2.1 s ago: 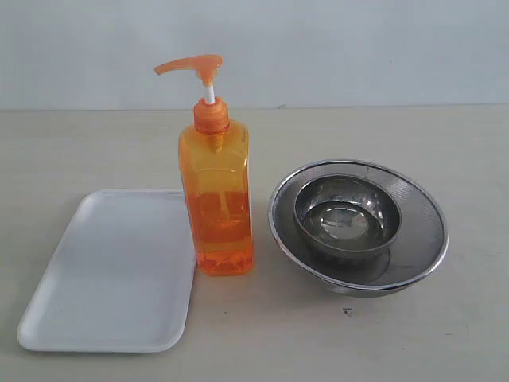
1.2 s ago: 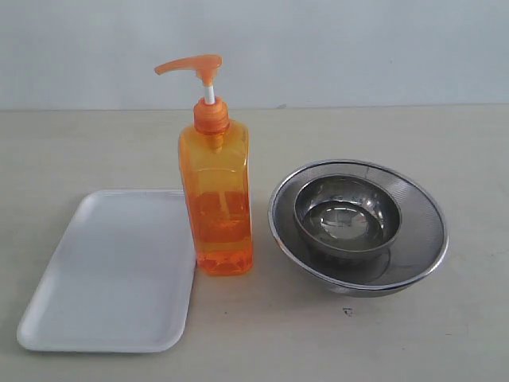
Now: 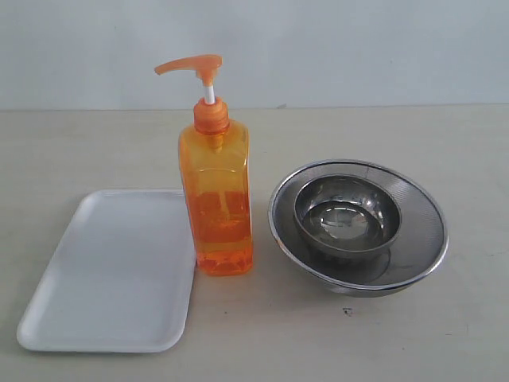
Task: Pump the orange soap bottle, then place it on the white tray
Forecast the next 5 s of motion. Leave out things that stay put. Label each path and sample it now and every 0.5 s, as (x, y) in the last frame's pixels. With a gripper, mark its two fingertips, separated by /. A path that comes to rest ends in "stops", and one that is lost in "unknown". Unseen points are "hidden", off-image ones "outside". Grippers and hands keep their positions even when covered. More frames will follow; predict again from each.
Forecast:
robot's left gripper: outside outside outside (15, 127)/(19, 127) (76, 220)/(80, 220) (141, 249)/(145, 250) (195, 246)/(199, 247) (188, 219)/(264, 253) (186, 190)/(267, 217) (166, 186)/(248, 201) (165, 182)/(247, 195)

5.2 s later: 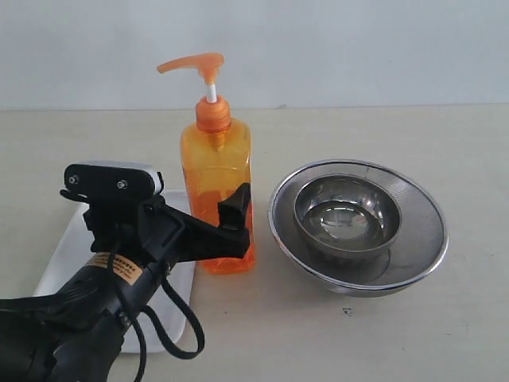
orange soap pump bottle: (218, 180) (219, 177) (208, 171) (204, 169) (202, 168) (200, 167) (200, 167) (196, 164) (197, 163) (202, 173) (203, 183)
white rectangular tray: (114, 271) (113, 271) (108, 270) (106, 270) (104, 270) (102, 271) (102, 271) (99, 271) (97, 271) stops
robot's left gripper: (165, 177)/(245, 187) (171, 176)/(249, 186) (159, 175)/(237, 184) (161, 164)/(241, 173) (154, 149)/(233, 156) (164, 149)/(242, 156) (167, 147)/(243, 153) (162, 143)/(237, 150) (176, 141)/(228, 148) (181, 152)/(235, 157) (184, 163)/(239, 170)

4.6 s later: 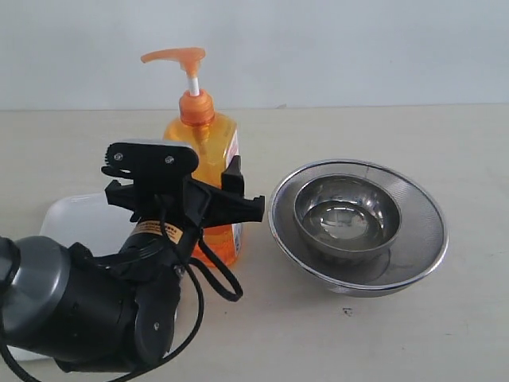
orange soap pump bottle: (203, 175) (203, 185) (202, 185) (201, 185) (200, 185) (200, 185) (200, 185) (201, 185) (204, 185) (208, 185) (210, 185)
robot's left gripper: (182, 155)/(236, 159) (180, 164)/(236, 170) (180, 165)/(235, 170) (180, 165)/(235, 169) (180, 165)/(235, 169) (180, 165)/(235, 169) (180, 165)/(235, 169) (180, 165)/(235, 169) (183, 164)/(238, 170) (187, 161)/(242, 171) (189, 160)/(244, 172)
robot's right gripper: outside outside outside outside outside outside outside (248, 13)/(248, 13) (148, 58)/(148, 58) (137, 71)/(137, 71) (156, 60)/(156, 60)

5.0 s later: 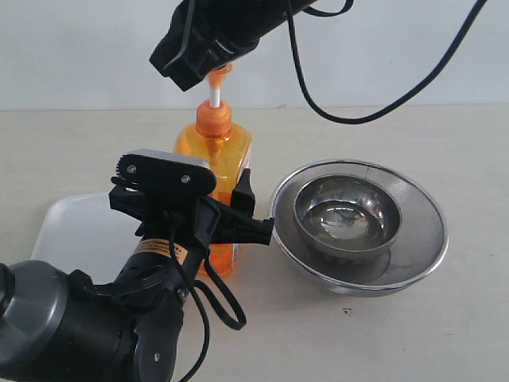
robot's right gripper: (156, 60)/(156, 60) (173, 45)/(173, 45) (189, 46)/(189, 46) (209, 44)/(209, 43) (219, 45)/(219, 45) (233, 25)/(233, 25) (239, 57)/(239, 57) (246, 50)/(246, 50) (244, 53)/(244, 53) (244, 61)/(244, 61) (303, 45)/(303, 45)

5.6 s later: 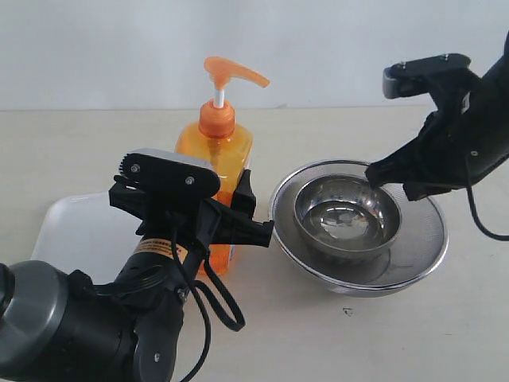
small steel bowl: (347, 216) (347, 216) (347, 216) (344, 216) (332, 216) stops
robot's right gripper: (408, 185)/(408, 185) (411, 201)/(411, 201) (407, 213)/(407, 213) (402, 212)/(402, 212) (386, 211)/(386, 211) (384, 205)/(384, 205) (401, 143)/(401, 143) (404, 127)/(404, 127) (369, 91)/(369, 91) (351, 74)/(351, 74) (328, 57)/(328, 57)

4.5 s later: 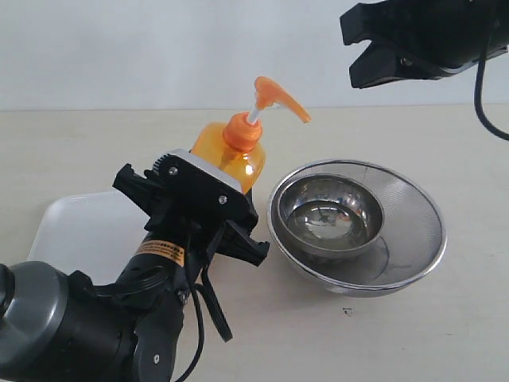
orange soap pump bottle: (212, 188) (211, 186) (210, 185) (218, 182) (224, 181) (224, 181) (224, 181) (223, 181) (221, 181) stops
robot's left gripper: (194, 154)/(244, 182) (194, 153)/(243, 182) (188, 153)/(239, 179) (206, 149)/(256, 177) stops
robot's right gripper: (351, 74)/(351, 74) (328, 57)/(328, 57) (325, 53)/(325, 53) (312, 49)/(312, 49) (293, 55)/(293, 55) (282, 65)/(282, 65) (274, 70)/(274, 70) (276, 76)/(276, 76) (277, 81)/(277, 81) (278, 83)/(278, 83) (276, 91)/(276, 91)

